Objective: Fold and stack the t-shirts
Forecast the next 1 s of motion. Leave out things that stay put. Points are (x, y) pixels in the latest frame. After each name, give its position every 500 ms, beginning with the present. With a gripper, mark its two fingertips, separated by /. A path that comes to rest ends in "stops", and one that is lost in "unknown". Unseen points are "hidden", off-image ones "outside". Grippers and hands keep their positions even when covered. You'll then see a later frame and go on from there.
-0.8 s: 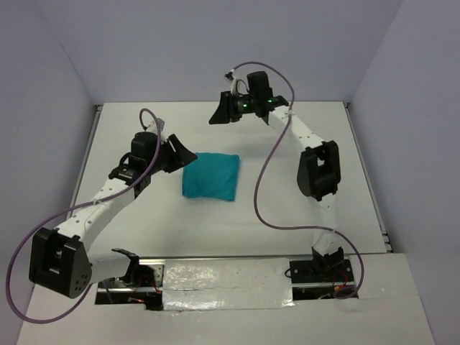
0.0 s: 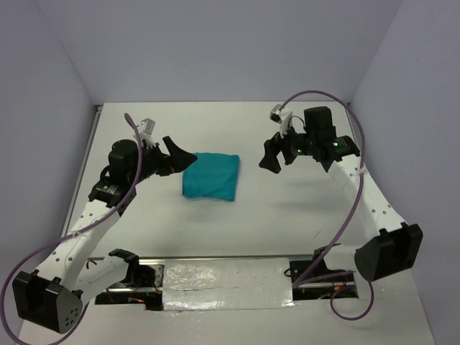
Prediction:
robot's left gripper: (181, 159)/(196, 156) (178, 160)/(193, 159) (174, 166)/(190, 165)
robot's right gripper: (260, 164)/(274, 148) (274, 169)/(293, 155) (279, 167)/(302, 155)

